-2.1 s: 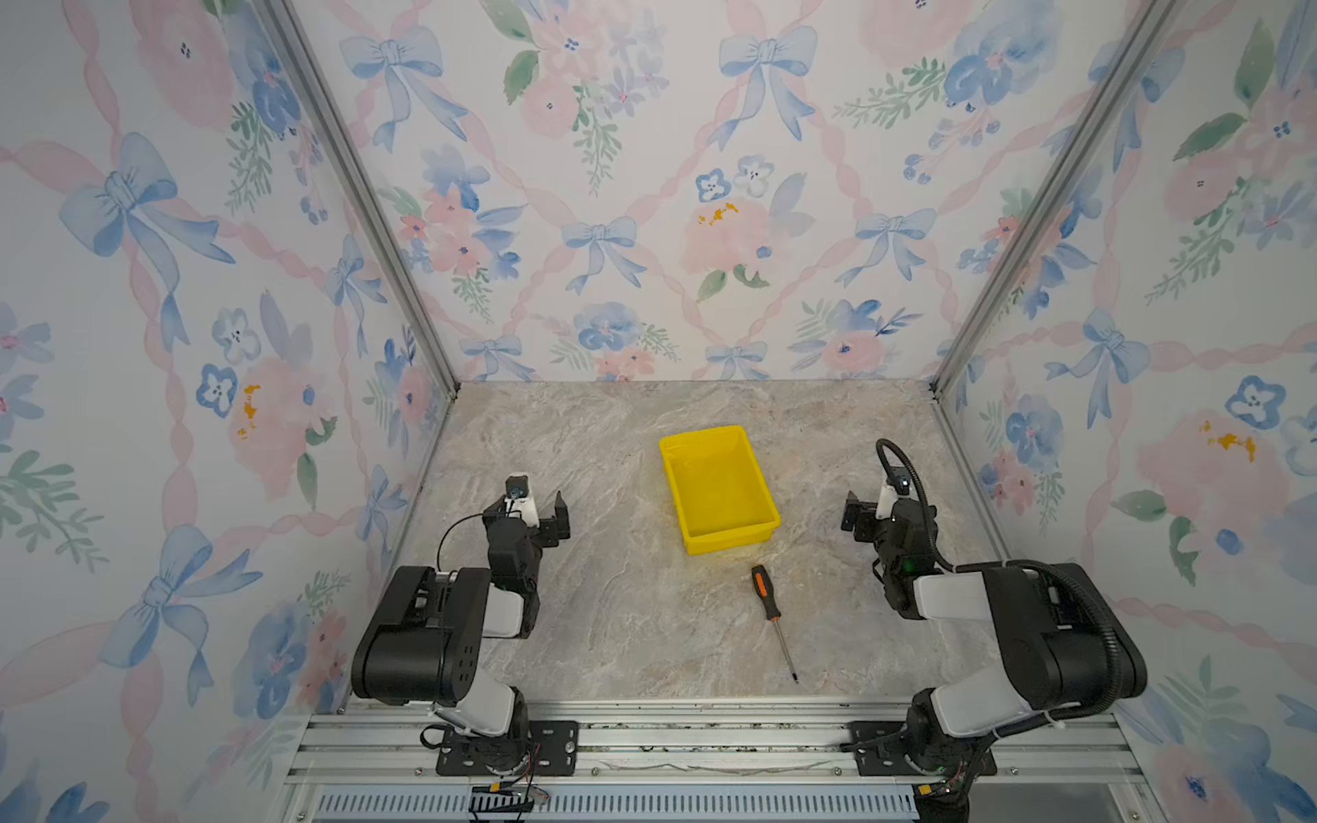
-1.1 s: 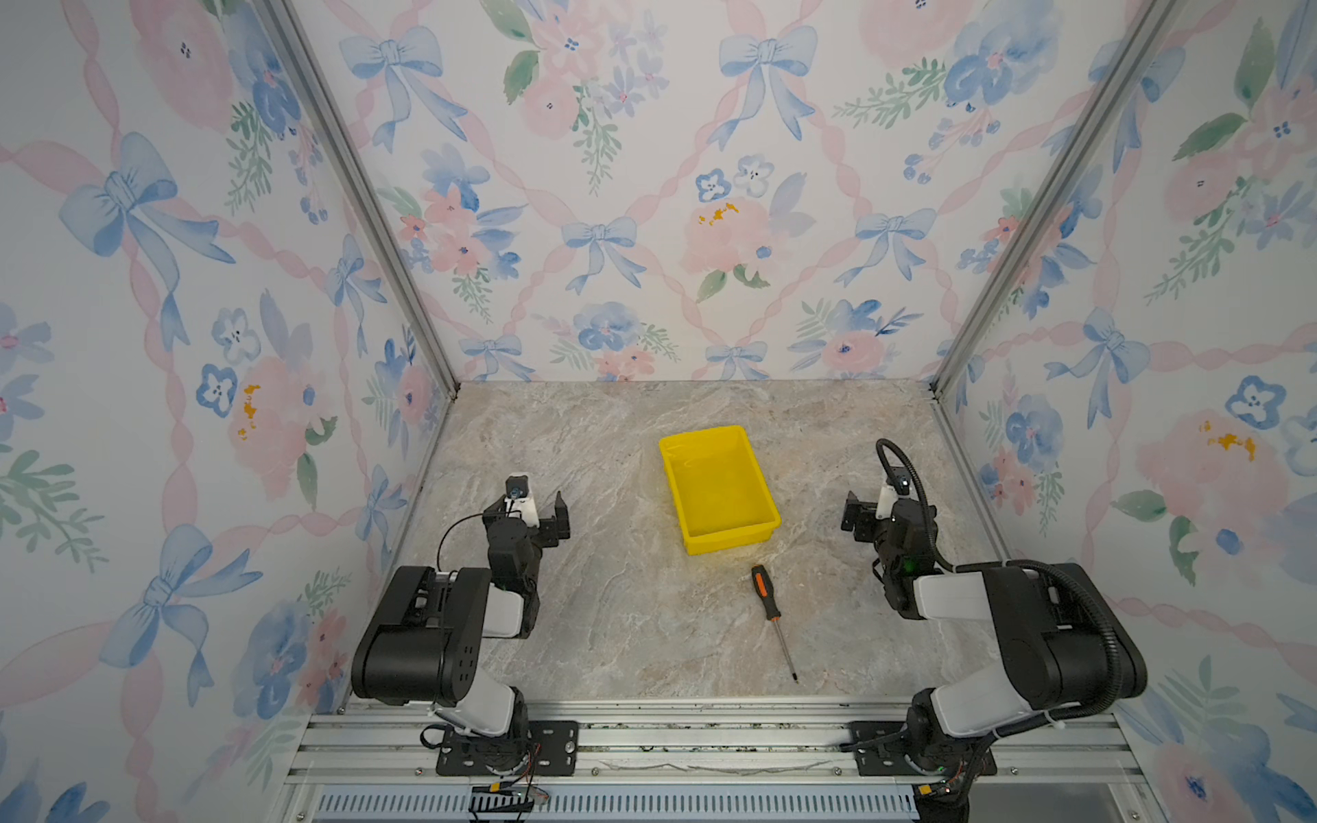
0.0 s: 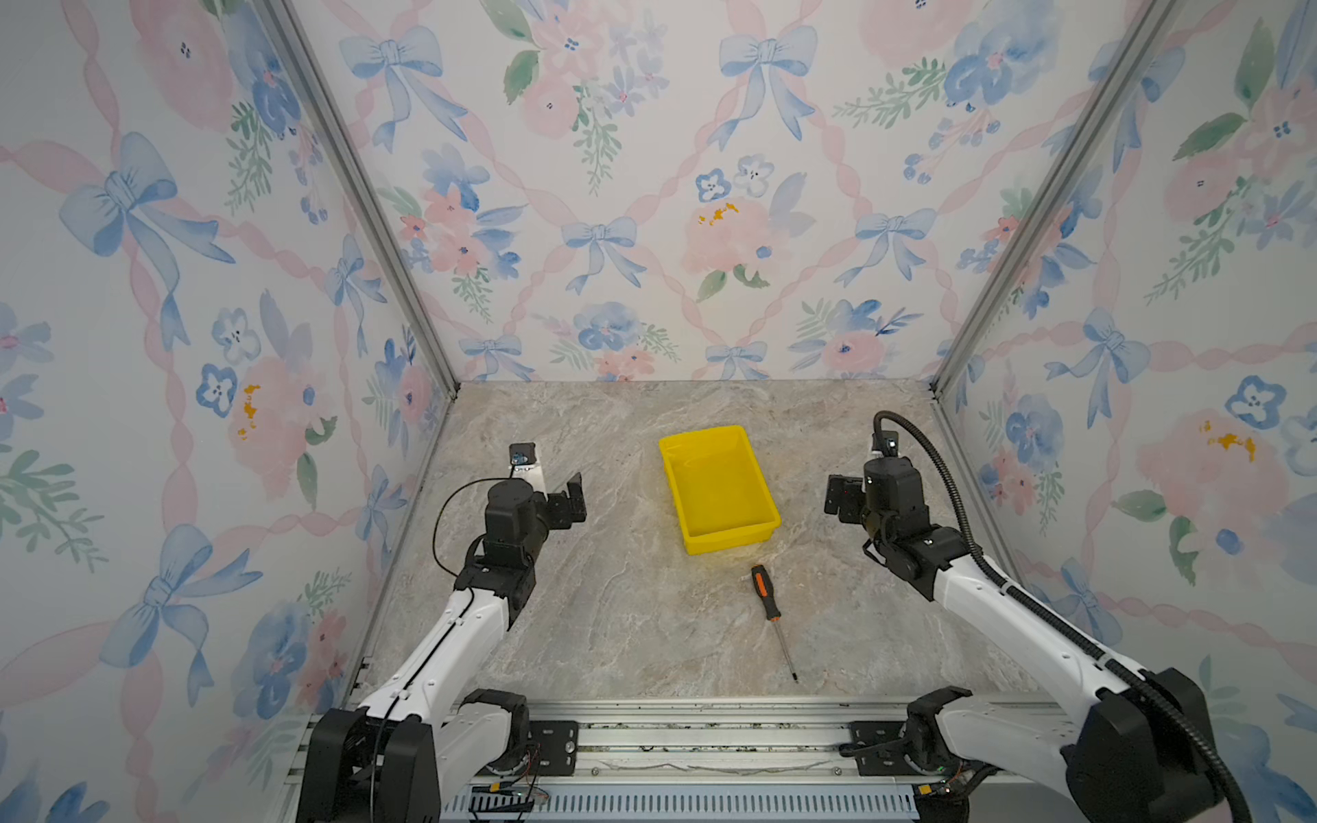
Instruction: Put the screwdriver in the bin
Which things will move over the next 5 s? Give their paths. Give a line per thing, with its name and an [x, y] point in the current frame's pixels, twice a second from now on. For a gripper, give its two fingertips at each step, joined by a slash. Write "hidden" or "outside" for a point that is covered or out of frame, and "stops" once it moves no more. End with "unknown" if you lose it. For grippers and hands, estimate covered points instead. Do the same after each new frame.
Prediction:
screwdriver with orange and black handle: [774, 619] [774, 619] [774, 619] [774, 619] [774, 619] [774, 620] [776, 619] [772, 576] [762, 518] [737, 485] [723, 479]
robot's left gripper: [525, 479]/[579, 477] [565, 498]/[612, 495] [580, 502]/[625, 502] [581, 501]/[625, 501] [581, 498]/[626, 498] [586, 497]/[629, 498] [644, 508]/[681, 541] [652, 510]/[689, 549] [658, 507]/[696, 547] stops
robot's right gripper: [834, 479]/[889, 483] [791, 548]/[842, 546] [763, 587]/[811, 580] [750, 590]/[785, 584] [749, 594]/[774, 589] [749, 593]/[763, 590] [750, 587]/[764, 582] [751, 535]/[766, 532] [743, 477]/[758, 475] [717, 442]/[731, 441] [709, 442]/[722, 442]

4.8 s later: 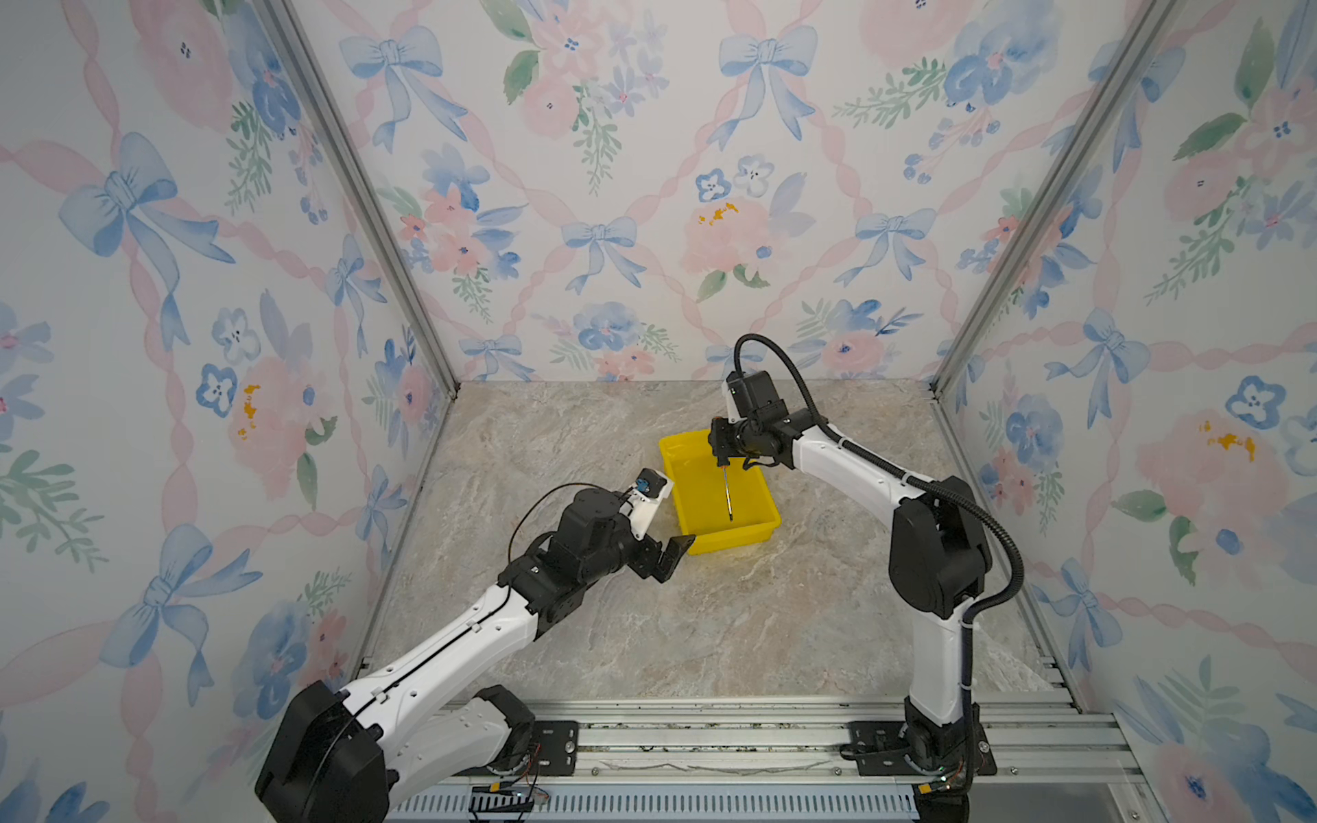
robot's left gripper: [650, 504]/[692, 538] [649, 505]/[692, 538] [646, 510]/[689, 542] [641, 514]/[685, 545] [637, 517]/[681, 547] [636, 516]/[680, 546] [620, 516]/[668, 543] [608, 513]/[658, 536] [552, 520]/[610, 527] [505, 538]/[565, 536] [510, 555]/[565, 556]
robot's right gripper: [711, 438]/[724, 438] [708, 454]/[720, 454] [705, 466]/[718, 466] [703, 470]/[715, 470] [703, 472]/[718, 472] [698, 474]/[722, 472] [694, 470]/[731, 464] [704, 473]/[746, 465] [749, 462]/[800, 451] [850, 504]/[906, 507] [882, 547]/[940, 555]

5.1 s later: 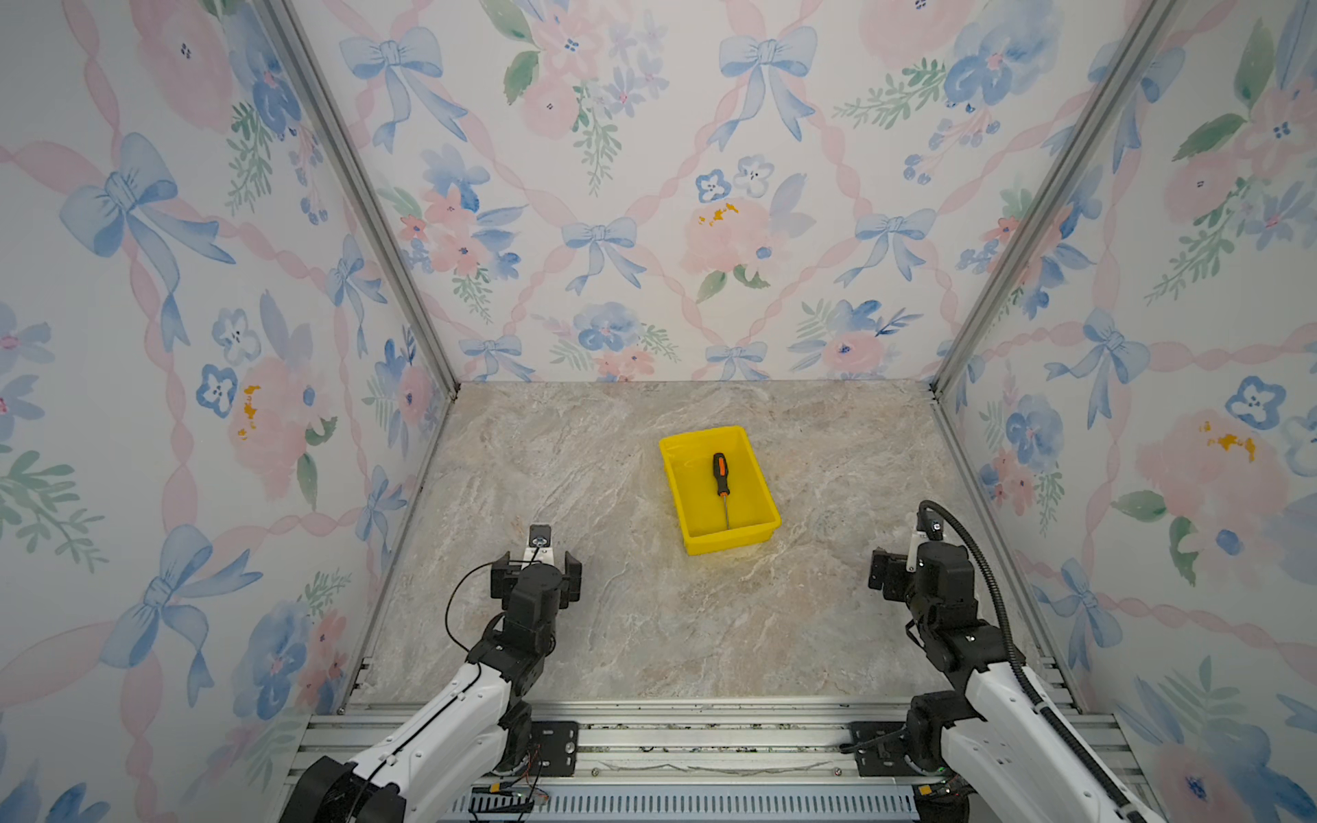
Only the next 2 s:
robot's left gripper: [510, 554]/[565, 554] [502, 531]/[557, 527] [509, 506]/[562, 505] stops
robot's right gripper: [879, 551]/[937, 558] [869, 539]/[924, 544] [860, 514]/[913, 518] [856, 493]/[906, 497] [848, 492]/[898, 495]

